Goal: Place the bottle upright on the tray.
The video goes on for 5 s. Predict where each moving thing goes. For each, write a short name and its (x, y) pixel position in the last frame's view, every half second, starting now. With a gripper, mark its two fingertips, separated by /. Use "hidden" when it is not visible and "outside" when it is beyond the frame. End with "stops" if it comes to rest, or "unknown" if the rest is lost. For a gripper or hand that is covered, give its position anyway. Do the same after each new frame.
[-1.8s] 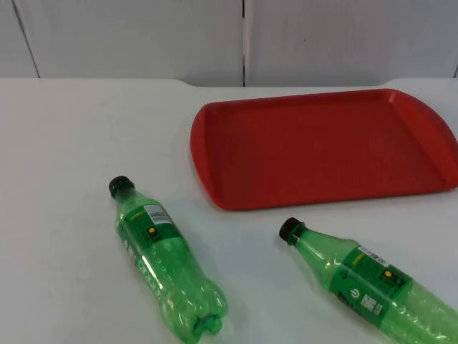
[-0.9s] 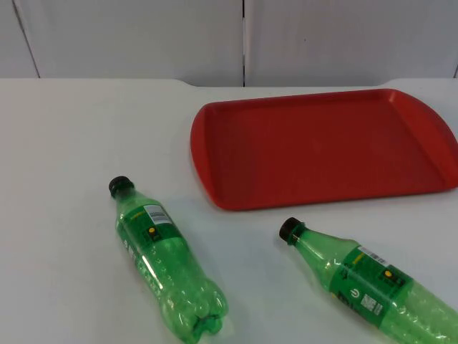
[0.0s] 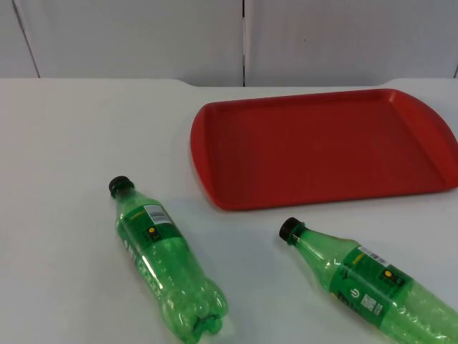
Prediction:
robot's left gripper: outside outside outside outside/(73, 72) (45, 132)/(132, 103) (95, 165)/(171, 134) (92, 205)/(169, 183) (111, 233)/(182, 209) (125, 246)/(193, 221) (125, 252)/(192, 229) (140, 249)/(174, 238)

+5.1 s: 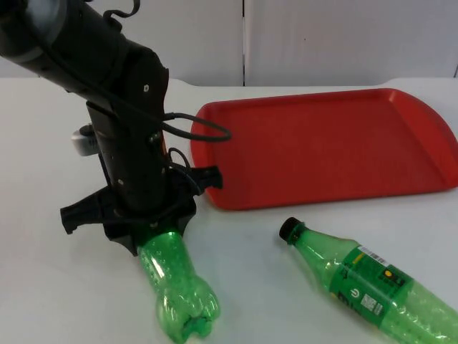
green plastic bottle: (165, 260) (171, 223) (174, 201) hidden hidden hidden (262, 13) (266, 33) (270, 58) (275, 84) (272, 90)
robot's left gripper: (140, 249)/(174, 238) (141, 250)/(176, 240) (161, 131)/(197, 121) outside outside outside outside (260, 19)/(285, 29) (265, 51)/(288, 63) (271, 73)/(293, 87) (275, 74)/(301, 93)

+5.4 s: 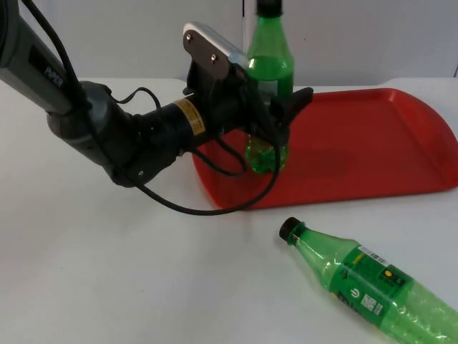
robot's left gripper: (272, 69)/(305, 94) (272, 65)/(313, 99) (260, 66)/(294, 97) (247, 89)/(269, 124) (210, 84)/(232, 116) (140, 10)/(168, 23) outside outside outside outside outside

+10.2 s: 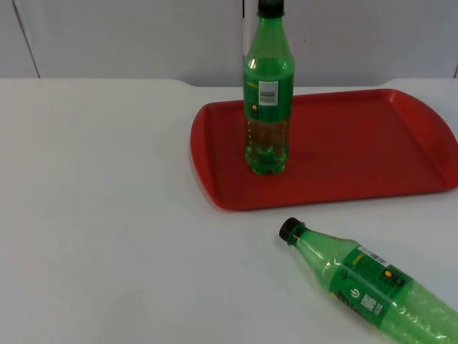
robot's right gripper: outside outside outside outside outside outside outside outside outside outside (424, 194)/outside

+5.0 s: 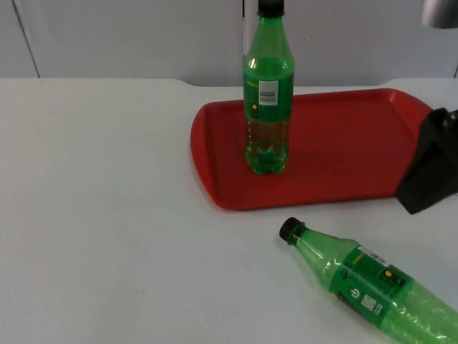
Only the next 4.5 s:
green plastic bottle: (384, 292) (384, 292) (384, 292) (384, 292) (384, 292) (384, 292) (385, 291) (386, 291) (384, 214) (381, 85)
robot's right gripper: (424, 194)/outside (406, 200)/outside (389, 205)/(451, 177) (335, 272)/(387, 234) (322, 289)/(370, 250) (332, 313)/(377, 271) (341, 303)/(364, 280) (341, 303)/(364, 281) (340, 301)/(363, 279) (317, 142)/(346, 123)

